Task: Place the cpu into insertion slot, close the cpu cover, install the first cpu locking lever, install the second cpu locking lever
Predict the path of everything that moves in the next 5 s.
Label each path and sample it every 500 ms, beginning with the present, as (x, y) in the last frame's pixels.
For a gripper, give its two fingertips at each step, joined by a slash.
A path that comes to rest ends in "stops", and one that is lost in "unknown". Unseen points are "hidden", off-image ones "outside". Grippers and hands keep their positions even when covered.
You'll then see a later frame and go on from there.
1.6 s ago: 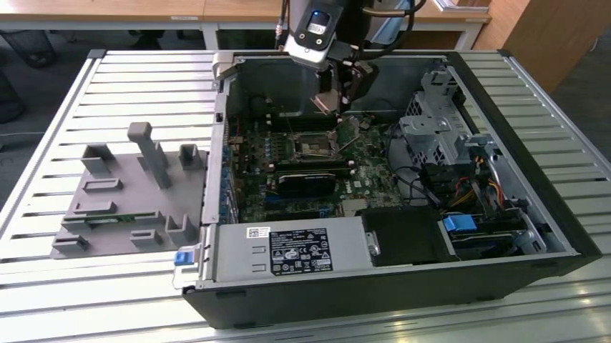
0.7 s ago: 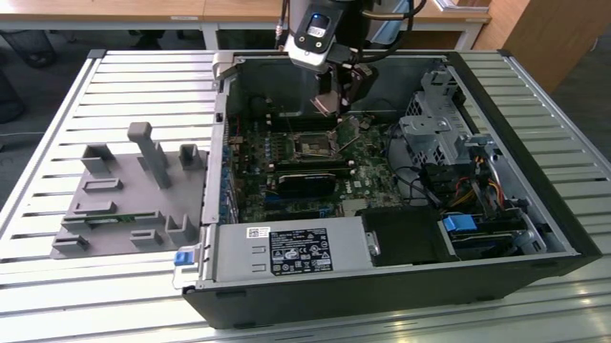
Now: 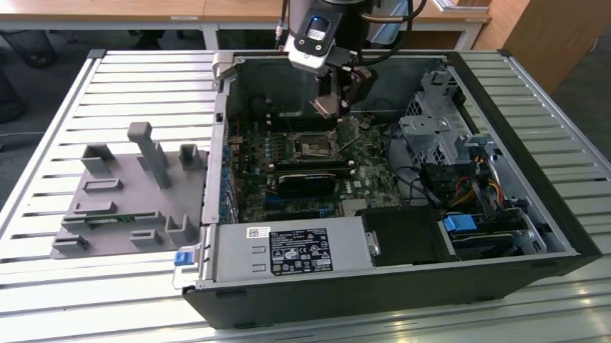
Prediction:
square silver CPU: (328, 106) (328, 107) (327, 108) (327, 110) (327, 112) (327, 115) (327, 117) (327, 120) (327, 122) stops
gripper: (345, 132)/(327, 115) (344, 134)/(327, 117) (344, 135)/(327, 118) (344, 137)/(327, 119) (343, 139)/(327, 122) (342, 142)/(329, 124) (342, 145)/(330, 126) (341, 148)/(331, 128) (339, 151)/(332, 131) (338, 153)/(333, 133) (338, 157)/(333, 137)

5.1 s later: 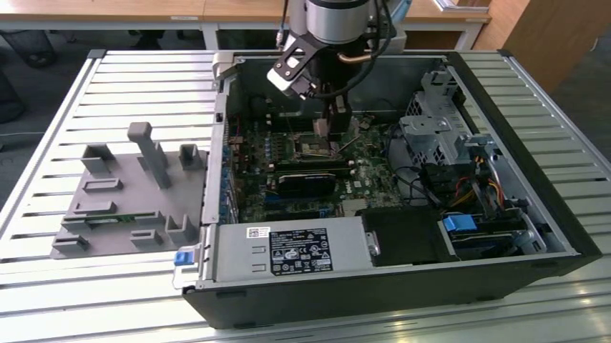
square silver CPU: (326, 127) (323, 129) (322, 130) (321, 131) (319, 134) (318, 136) (317, 137) stops
gripper: (337, 157)/(332, 137) (337, 159)/(331, 140) (335, 157)/(329, 138) (333, 159)/(327, 140) (330, 162)/(324, 143) (329, 163)/(324, 144) (327, 164)/(323, 146) stops

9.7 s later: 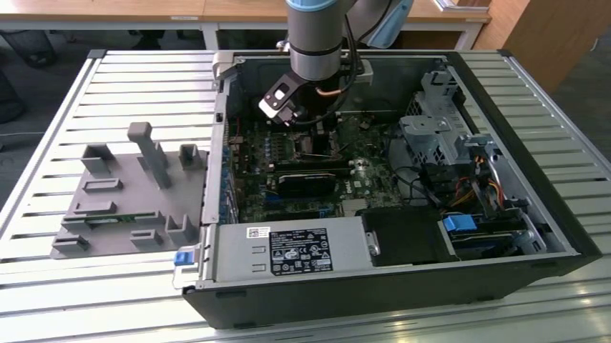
gripper: (321, 170)/(317, 149) (321, 168)/(317, 148) (321, 165)/(317, 144) (320, 163)/(317, 148) (320, 158)/(319, 153) (319, 155)/(319, 155) (319, 154)/(319, 154) (319, 153)/(319, 153) (319, 152)/(319, 152) stops

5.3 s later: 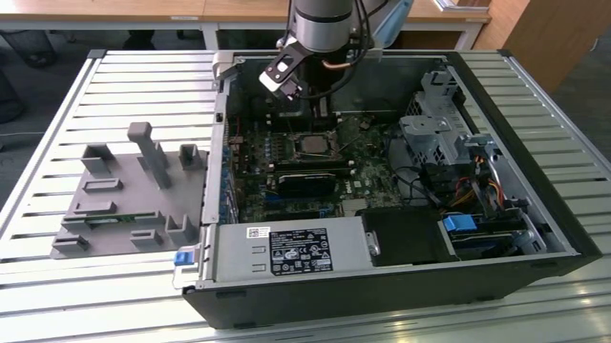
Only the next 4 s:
gripper: (320, 145)/(320, 145) (320, 139)/(320, 139) (320, 134)/(320, 134) (321, 138)/(321, 137) (324, 138)/(324, 138) (335, 137)/(335, 137) (344, 136)/(343, 136) (346, 136)/(346, 136) (350, 136)/(350, 136)

